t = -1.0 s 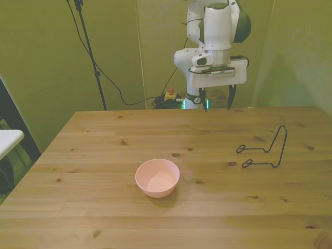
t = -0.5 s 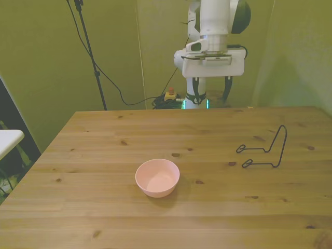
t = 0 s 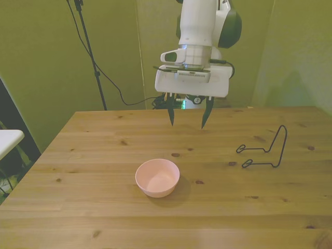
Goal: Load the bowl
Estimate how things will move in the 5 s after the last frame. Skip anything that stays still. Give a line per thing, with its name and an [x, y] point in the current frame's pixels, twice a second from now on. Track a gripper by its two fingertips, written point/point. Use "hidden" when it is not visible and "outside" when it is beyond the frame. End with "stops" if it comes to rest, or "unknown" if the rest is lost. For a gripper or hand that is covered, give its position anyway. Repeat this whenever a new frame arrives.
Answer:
pink bowl: [158, 178] [158, 178] [158, 178] [158, 178] [155, 178] [154, 173] [179, 156] [227, 132] [254, 132] [260, 137] [264, 138]
gripper: [174, 122]/[200, 125] [168, 156]/[196, 161] [164, 177]/[190, 184] [163, 178]/[186, 184] [167, 179]/[179, 182] [169, 178]/[169, 178] [197, 138]/[197, 138] [246, 124]/[246, 124] [269, 122]/[269, 122] [273, 124]/[273, 124] [275, 124]/[275, 124]

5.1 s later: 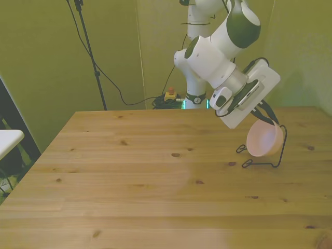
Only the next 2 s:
gripper: [275, 124]/[275, 124] [274, 126]/[274, 126] [274, 130]/[274, 130] [273, 131]/[277, 127] [254, 125]/[266, 114]

